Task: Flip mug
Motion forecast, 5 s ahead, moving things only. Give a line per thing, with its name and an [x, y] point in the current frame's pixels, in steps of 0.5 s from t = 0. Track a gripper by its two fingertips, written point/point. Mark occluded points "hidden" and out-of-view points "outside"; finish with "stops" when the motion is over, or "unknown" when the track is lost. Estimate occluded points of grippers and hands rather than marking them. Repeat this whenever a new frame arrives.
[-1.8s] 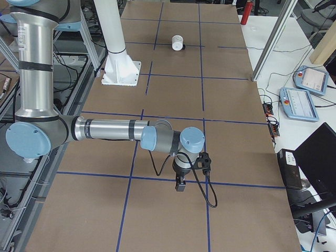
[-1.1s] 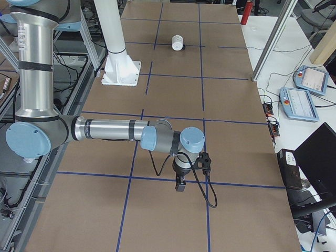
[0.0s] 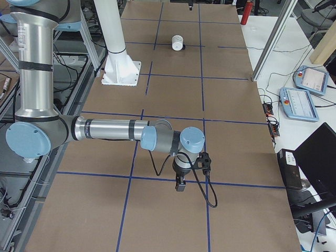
white mug with black handle: [177, 43] [177, 43] [177, 43] [177, 43] [177, 43] [177, 43] [179, 45] [181, 48] [184, 50] [188, 57] [189, 61]
robot's left gripper: [190, 9]/[189, 13] [183, 21]/[183, 23] [178, 31]/[180, 31] [178, 37]/[180, 34] [178, 40]/[179, 36] [176, 44]/[177, 39] [173, 45]/[174, 43] [177, 45]/[177, 45] [183, 51]/[183, 51] [189, 59]/[189, 59] [189, 64]/[189, 64]

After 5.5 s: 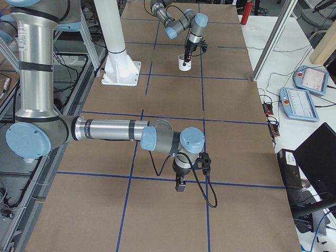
white mug with black handle: [184, 62] [181, 66] [178, 69] stops
robot's left gripper: [183, 67]/[183, 67] [178, 71]/[178, 72] [176, 74]/[176, 75] [175, 72]/[176, 76] [180, 51]/[180, 57] [191, 25]/[189, 29] [191, 5]/[187, 10] outside/[183, 0] outside stops

